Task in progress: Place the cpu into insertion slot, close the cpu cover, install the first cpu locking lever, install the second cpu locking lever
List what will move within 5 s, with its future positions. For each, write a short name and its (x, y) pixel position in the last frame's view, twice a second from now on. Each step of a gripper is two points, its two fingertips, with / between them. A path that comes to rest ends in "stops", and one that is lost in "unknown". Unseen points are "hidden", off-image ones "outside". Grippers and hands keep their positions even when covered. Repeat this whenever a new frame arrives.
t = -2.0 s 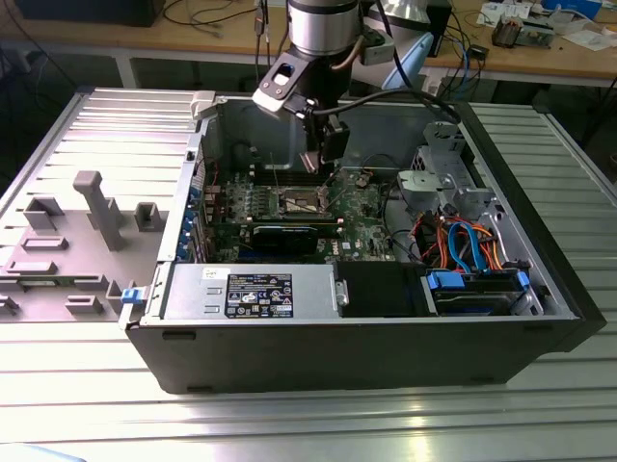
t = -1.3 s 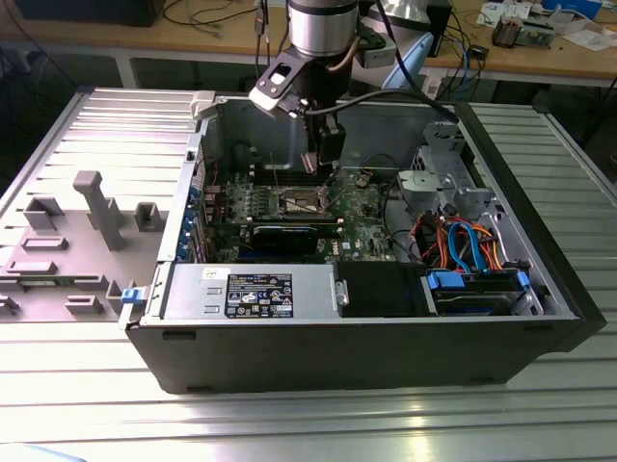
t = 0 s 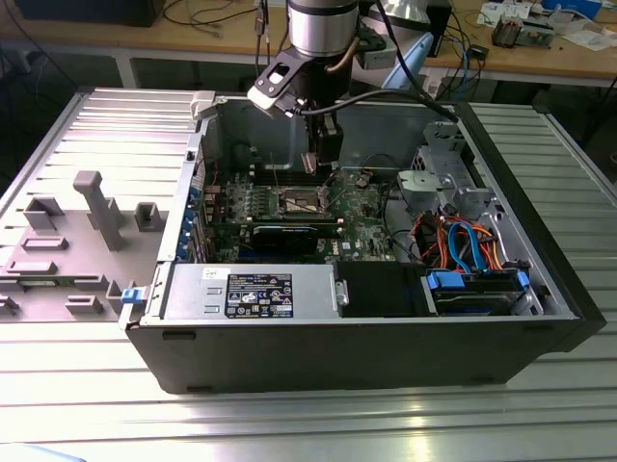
square silver CPU chip: (315, 160) (315, 160) (315, 161) (315, 162) (315, 162) (315, 164) (314, 167) (313, 169) (311, 171) (310, 174) (308, 176)
gripper: (322, 175)/(316, 155) (322, 175)/(317, 156) (321, 176)/(317, 157) (321, 176)/(317, 157) (321, 177)/(317, 158) (321, 178)/(317, 159) (320, 180)/(316, 161) (317, 181)/(313, 161) (315, 183)/(311, 163) (313, 187)/(310, 167) (312, 188)/(309, 169)

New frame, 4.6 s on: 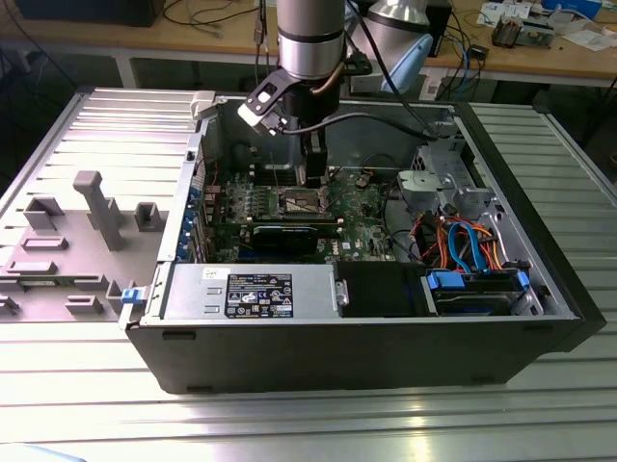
square silver CPU chip: (309, 174) (308, 176) (307, 178) (306, 179) (305, 182) (302, 186) (301, 190) (301, 193) (301, 196) stops
gripper: (313, 187)/(310, 168) (312, 188)/(309, 169) (310, 189)/(307, 170) (309, 190)/(306, 172) (307, 193)/(305, 174) (304, 196)/(302, 178) (303, 201)/(301, 182) (302, 204)/(301, 186) (302, 208)/(300, 190) stops

